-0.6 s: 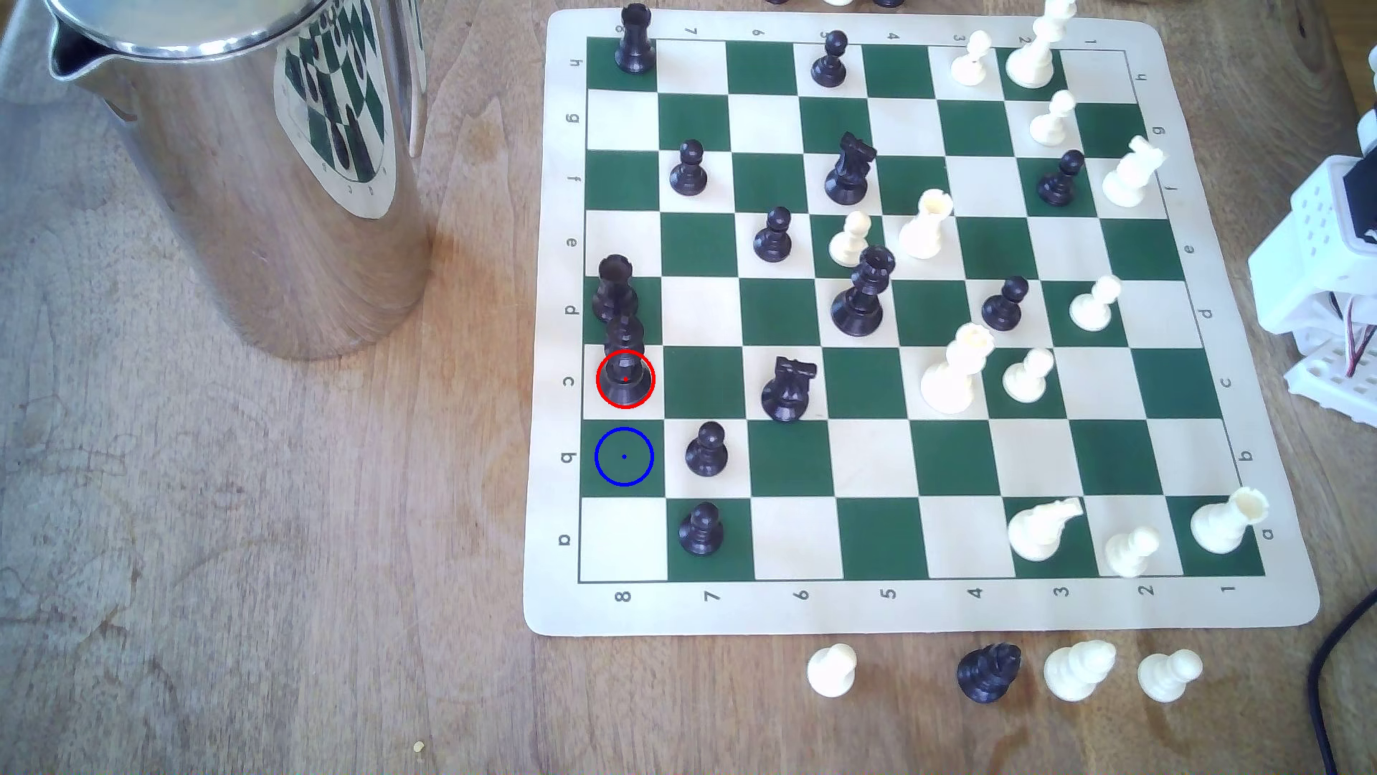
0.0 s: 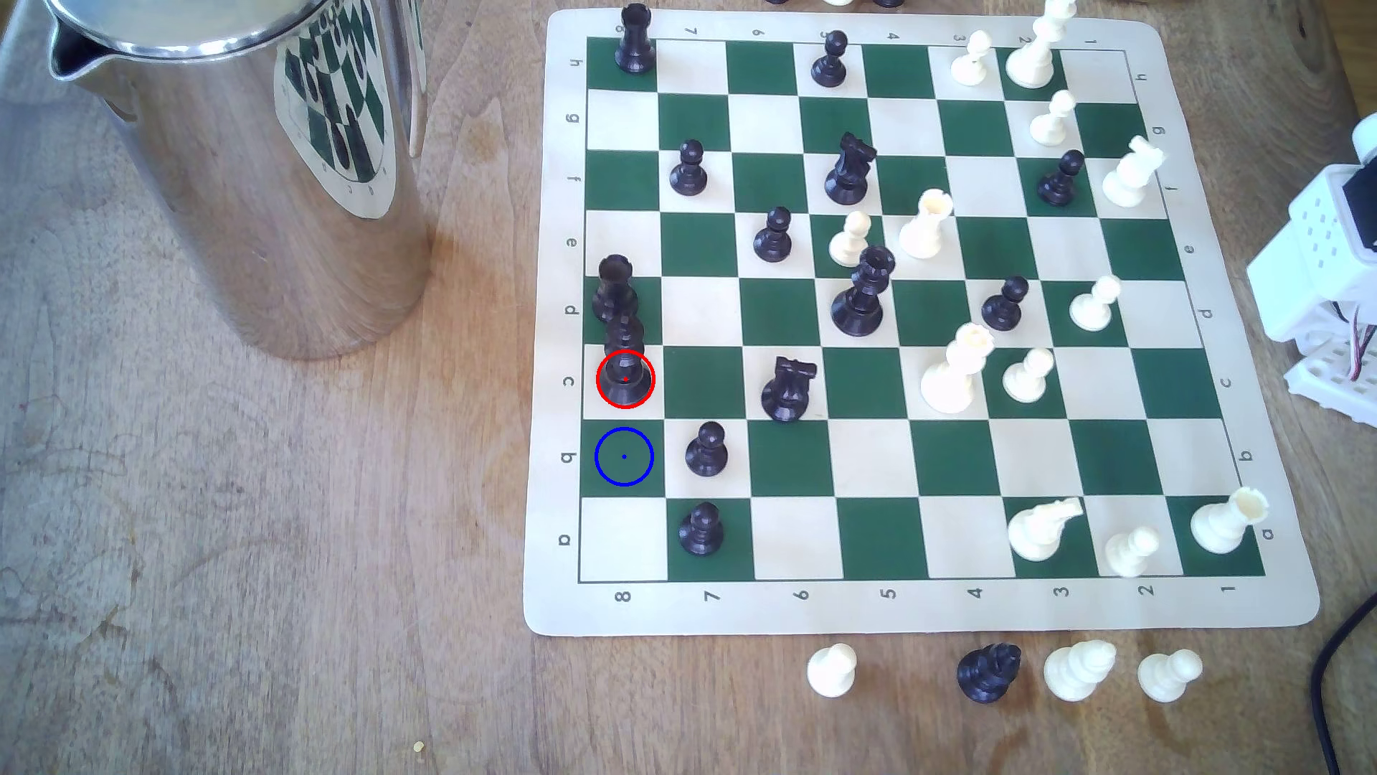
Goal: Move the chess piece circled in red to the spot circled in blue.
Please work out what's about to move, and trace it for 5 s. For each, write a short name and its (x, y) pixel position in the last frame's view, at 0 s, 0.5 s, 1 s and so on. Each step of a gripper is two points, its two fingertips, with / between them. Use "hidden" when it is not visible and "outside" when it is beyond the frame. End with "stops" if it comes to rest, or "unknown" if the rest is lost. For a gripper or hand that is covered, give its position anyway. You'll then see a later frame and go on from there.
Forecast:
gripper: outside outside (991, 23)/(993, 33) (852, 169)/(861, 205) (735, 257)/(741, 291) (676, 269)/(678, 301) (647, 307)/(648, 347) (652, 347)/(654, 386) (619, 336)/(620, 377) (614, 343)/(615, 379) (604, 331)/(604, 361)

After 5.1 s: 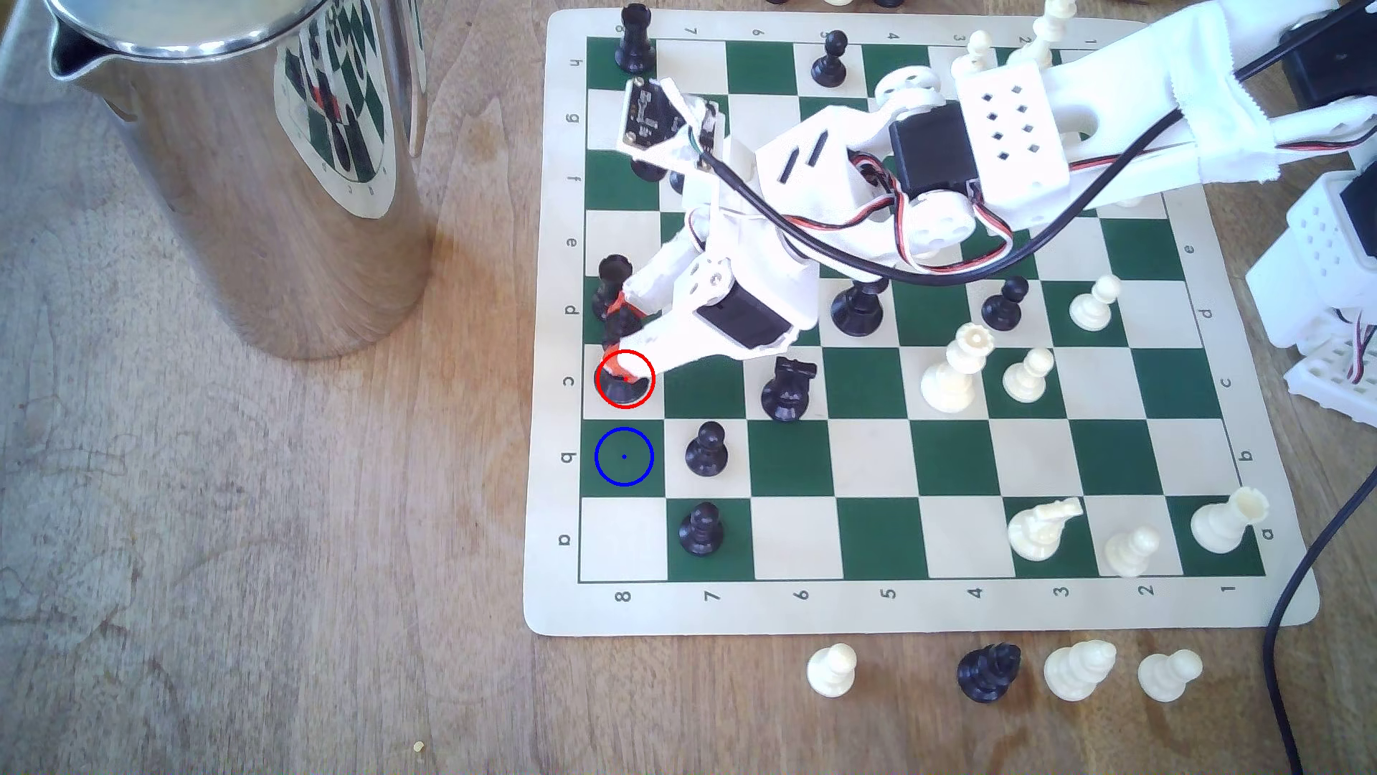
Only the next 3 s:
black chess king: (624, 362) (624, 351) (624, 340) (618, 363) (612, 400) (620, 411) (615, 422)
gripper: (604, 331)/(604, 355) (599, 323)/(599, 336) (603, 315)/(603, 328) (614, 366)/(616, 381) (592, 382)/(594, 396) (594, 382)/(596, 396) (585, 389)/(586, 403)

